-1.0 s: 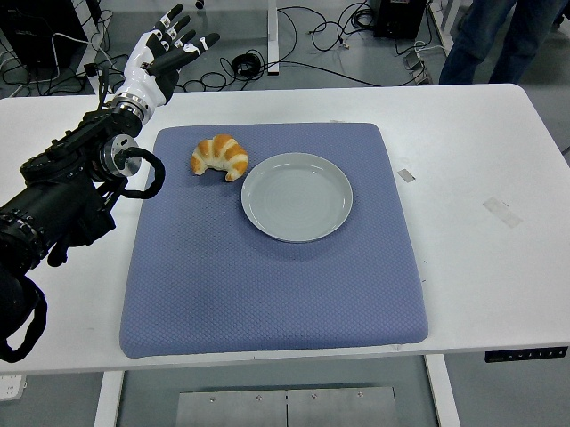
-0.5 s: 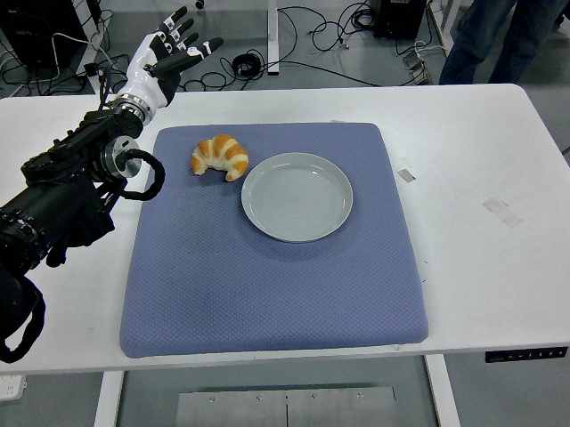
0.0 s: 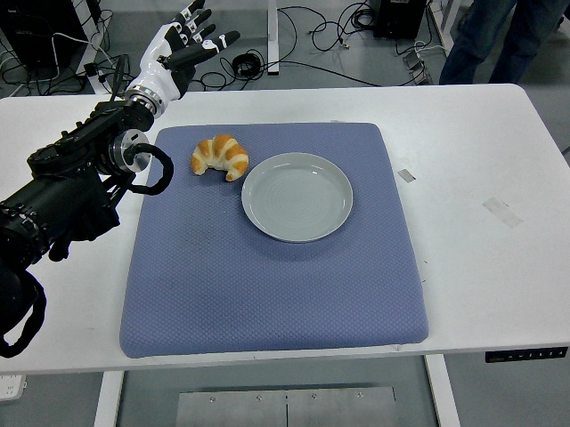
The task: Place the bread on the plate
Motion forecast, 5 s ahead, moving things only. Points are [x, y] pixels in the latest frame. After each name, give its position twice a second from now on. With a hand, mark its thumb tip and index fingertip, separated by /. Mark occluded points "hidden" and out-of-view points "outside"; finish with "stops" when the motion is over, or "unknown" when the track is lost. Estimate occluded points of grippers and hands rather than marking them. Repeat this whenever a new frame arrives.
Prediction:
croissant: [220, 157] [220, 157] [220, 157] [220, 157] [220, 157] [220, 157] [220, 157] [220, 157] [220, 157] [217, 163] [217, 132]
white and black robot hand: [238, 35]/[202, 1] [242, 44]/[207, 5] [255, 50]/[221, 6] [269, 84]/[254, 26] [243, 130]/[260, 68] [206, 153]/[238, 97] [196, 170]/[227, 117] [204, 171]/[231, 117] [213, 173]/[237, 128] [215, 168]/[232, 143] [215, 134]/[230, 115]

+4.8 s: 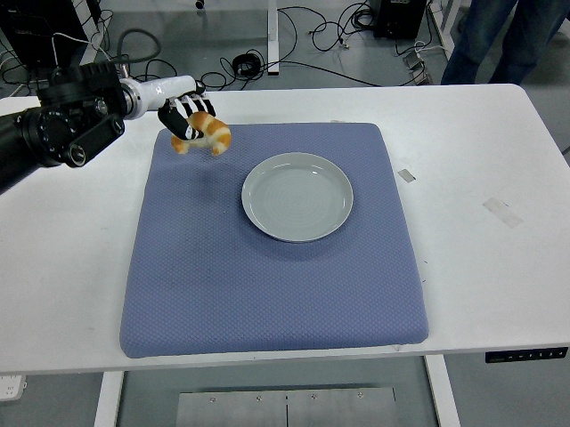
croissant: [202, 133] [238, 132] [276, 161] [292, 181] [297, 183] [299, 183] [296, 187] stops
white and black robot hand: [199, 135]/[214, 115] [237, 133]/[251, 115] [275, 163]/[290, 144] [291, 182]/[306, 163] [296, 184]/[311, 165] [299, 186]/[316, 161] [293, 187]/[314, 143] [292, 152]/[310, 90] [281, 121]/[291, 53] [260, 84]/[251, 22] [237, 73]/[214, 26]

